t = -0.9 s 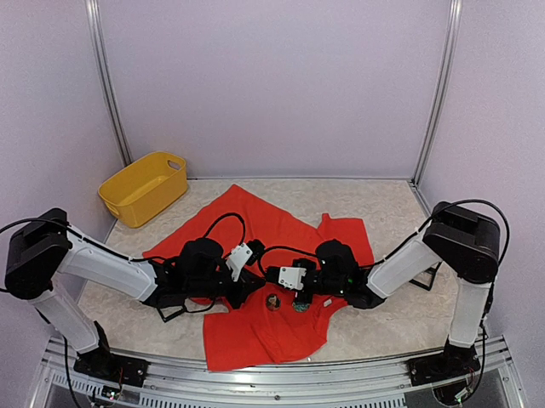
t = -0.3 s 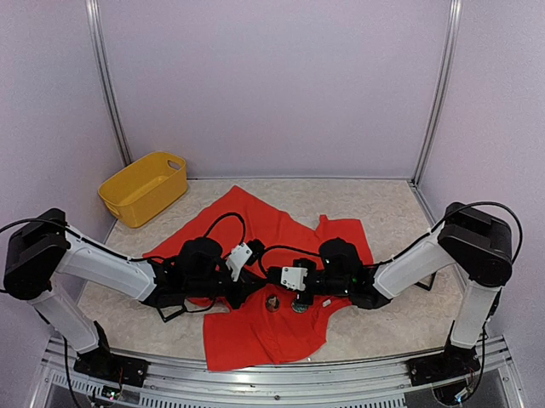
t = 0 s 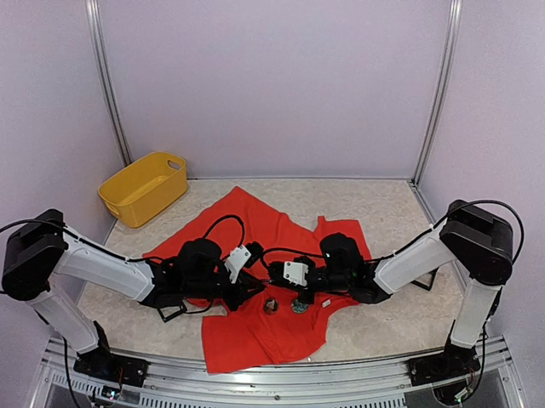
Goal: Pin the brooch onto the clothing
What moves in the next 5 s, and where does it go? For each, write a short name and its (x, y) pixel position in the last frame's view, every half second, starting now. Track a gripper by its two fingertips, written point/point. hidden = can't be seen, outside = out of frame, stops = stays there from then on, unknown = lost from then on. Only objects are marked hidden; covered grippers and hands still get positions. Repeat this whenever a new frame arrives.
robot's right gripper: (271, 284)/(271, 283) (269, 285)/(269, 285) (270, 288)/(270, 288) (270, 287)/(270, 287) (271, 288)/(271, 288) (274, 288)/(274, 280) (277, 286)/(277, 278) (269, 289)/(269, 289) (267, 292)/(267, 286) (263, 285)/(265, 270) (259, 286)/(260, 274)

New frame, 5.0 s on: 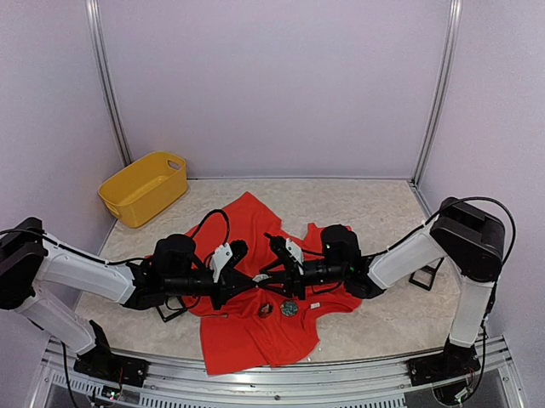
red T-shirt: (256, 278) (256, 278) (256, 278) (256, 278) (256, 280) (256, 280) (256, 280) (260, 274) (269, 265) stops
blue round brooch: (261, 279) (260, 277) (260, 275) (260, 276) (260, 286) (260, 291) hidden (265, 293) (269, 279) stops
dark portrait brooch: (266, 310) (265, 309) (266, 308) (266, 308) (266, 312) (266, 314) (266, 315) (271, 309) (281, 296) stops
teal round brooch: (289, 308) (289, 308) (289, 308) (289, 308) (289, 308) (290, 309) (290, 310) (300, 306) (311, 293) stops
yellow round brooch: hidden hidden hidden hidden hidden (275, 295) hidden (285, 282) (294, 268) stops
robot's left gripper: (255, 283)/(255, 283) (254, 282)/(254, 282) (254, 280)/(254, 280) (255, 280)/(255, 280) (252, 286)/(252, 286) (255, 305)/(259, 317) (239, 259)/(250, 269) (208, 239)/(220, 239) (213, 222)/(226, 223) (207, 229)/(221, 229) (195, 219)/(209, 219)
robot's right gripper: (258, 286)/(260, 274) (258, 281)/(260, 273) (260, 277)/(262, 272) (261, 278)/(263, 271) (272, 272)/(275, 261) (298, 260)/(307, 252) (342, 238)/(343, 238) (354, 230)/(354, 230) (359, 213)/(359, 213) (327, 279)/(327, 279) (344, 251)/(347, 250)

